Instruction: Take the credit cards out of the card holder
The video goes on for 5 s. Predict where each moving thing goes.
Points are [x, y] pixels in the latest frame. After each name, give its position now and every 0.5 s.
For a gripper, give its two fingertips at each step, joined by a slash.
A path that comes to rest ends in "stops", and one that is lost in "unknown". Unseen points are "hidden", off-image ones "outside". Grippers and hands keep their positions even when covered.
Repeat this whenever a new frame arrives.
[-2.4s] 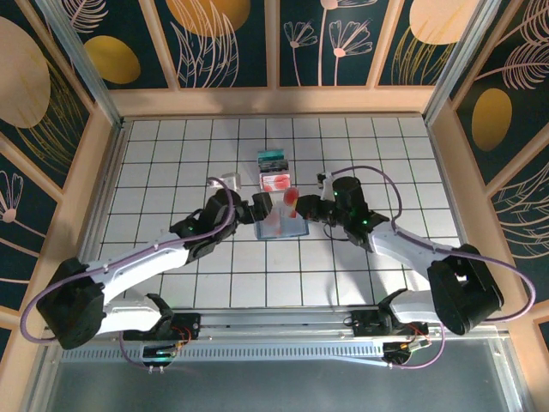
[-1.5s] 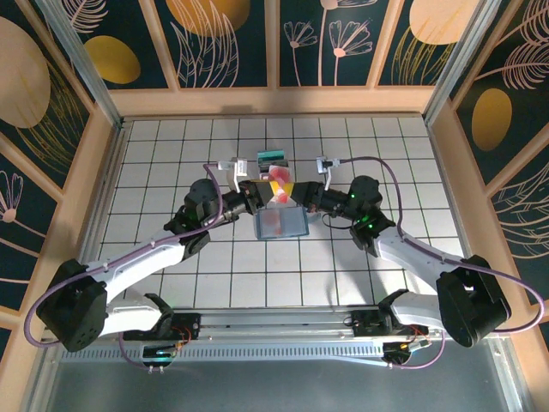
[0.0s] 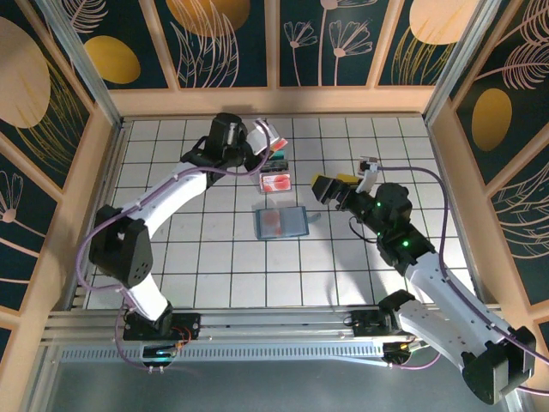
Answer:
red and white card: [274, 141] [279, 151] [277, 166] [275, 175] [275, 180] stops
robot's left gripper: [273, 145]/[273, 145] [280, 152]/[280, 152] [275, 167]/[275, 167] [275, 171]/[275, 171] [276, 172]/[276, 172] [276, 172]/[276, 176] [276, 164]/[277, 171] [235, 138]/[259, 162] [175, 175]/[209, 172] [171, 199]/[200, 189] [171, 200]/[200, 189]
robot's right gripper: [315, 177]/[338, 175] [324, 176]/[349, 175] [322, 179]/[348, 179] [322, 179]/[347, 179] [321, 179]/[347, 179] [321, 180]/[346, 179] [317, 183]/[342, 183] [296, 199]/[319, 197] [268, 224]/[285, 218] [263, 228]/[279, 221] [262, 232]/[280, 224]

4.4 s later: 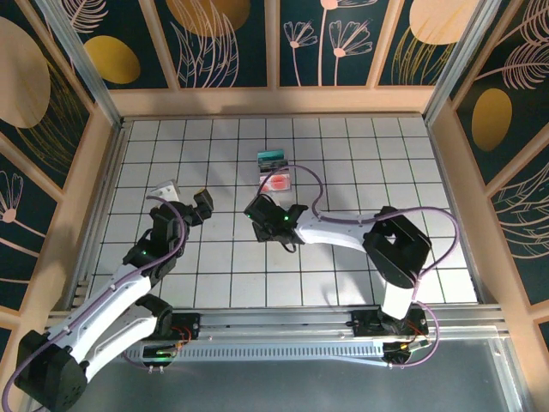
robot's left gripper: [170, 199]/[200, 189] [170, 200]/[200, 189] [172, 201]/[201, 190] [174, 201]/[204, 190] [174, 200]/[204, 190] [180, 195]/[210, 187] [211, 207]/[242, 208] [223, 213]/[252, 215] [227, 214]/[256, 213] [225, 216]/[254, 216] [225, 218]/[254, 217]
robot's right gripper: [263, 228]/[279, 222] [262, 232]/[281, 224] [266, 229]/[280, 223] [269, 228]/[281, 223] [271, 222]/[282, 217] [290, 222]/[300, 219] [305, 222]/[315, 221] [302, 214]/[314, 213] [282, 214]/[290, 214] [275, 216]/[281, 217] [276, 220]/[282, 220]

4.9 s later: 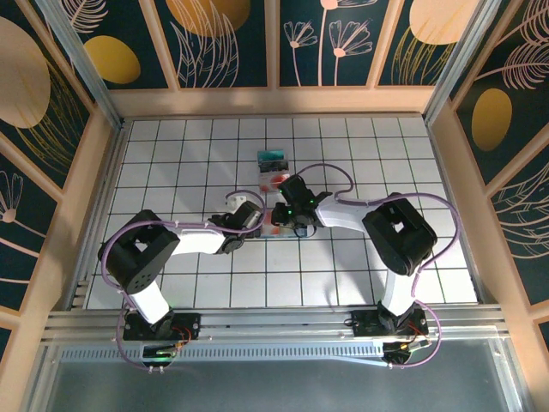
red and white card: [271, 221] [271, 221] [271, 221] [269, 221] [269, 221] [270, 221] [273, 221] [276, 220] [284, 218] [295, 213] [305, 200]
robot's left gripper: [225, 218]/[254, 217] [226, 218]/[254, 217] [226, 218]/[254, 217] [225, 219]/[254, 218] [226, 220]/[254, 218] [225, 220]/[254, 218] [225, 221]/[254, 218] [225, 222]/[254, 220] [225, 222]/[254, 220] [225, 223]/[254, 220] [238, 206]/[266, 202]
robot's right gripper: [276, 220]/[282, 220] [273, 218]/[279, 219] [272, 219]/[278, 220] [270, 216]/[274, 217] [268, 218]/[273, 220] [272, 218]/[274, 219] [276, 219]/[276, 219] [281, 217]/[282, 217] [288, 218]/[288, 218] [299, 214]/[299, 214] [312, 201]/[312, 201]

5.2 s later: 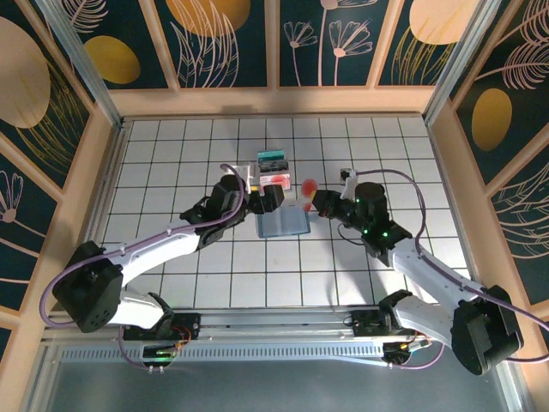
red and white card: [309, 195] [299, 187] [288, 175] [276, 162] [275, 171] [275, 174] [274, 176] [274, 178] stops
robot's left gripper: [258, 187]/[281, 186] [283, 179]/[296, 184] [294, 180]/[294, 180] [276, 164]/[276, 164] [275, 167]/[275, 167] [273, 170]/[273, 170] [275, 172]/[275, 172] [275, 172]/[275, 172] [274, 167]/[275, 175] [258, 139]/[266, 159] [194, 153]/[227, 165]
robot's right gripper: [313, 194]/[313, 194] [306, 186]/[306, 186] [305, 185]/[306, 185] [311, 186]/[326, 187] [334, 186]/[359, 197] [341, 189]/[367, 202] [342, 187]/[368, 200] [342, 187]/[367, 200] [340, 186]/[366, 199] [346, 183]/[373, 195] [359, 191]/[390, 201]

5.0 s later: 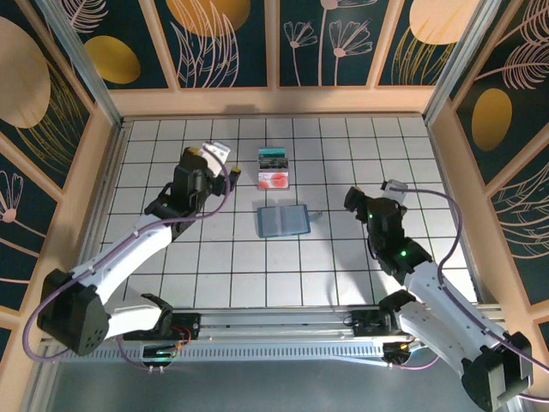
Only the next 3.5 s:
robot's left gripper: [200, 149]/[232, 163] [139, 195]/[173, 186] [135, 199]/[166, 188] [147, 191]/[179, 185] [137, 183]/[168, 173] [141, 185]/[171, 176] [142, 184]/[172, 176] [146, 181]/[177, 175]
robot's right gripper: [358, 190]/[389, 200] [382, 193]/[414, 205] [389, 189]/[421, 200] [393, 192]/[425, 204] [387, 193]/[417, 202] [376, 189]/[406, 193] [368, 184]/[397, 184] [368, 184]/[397, 185]

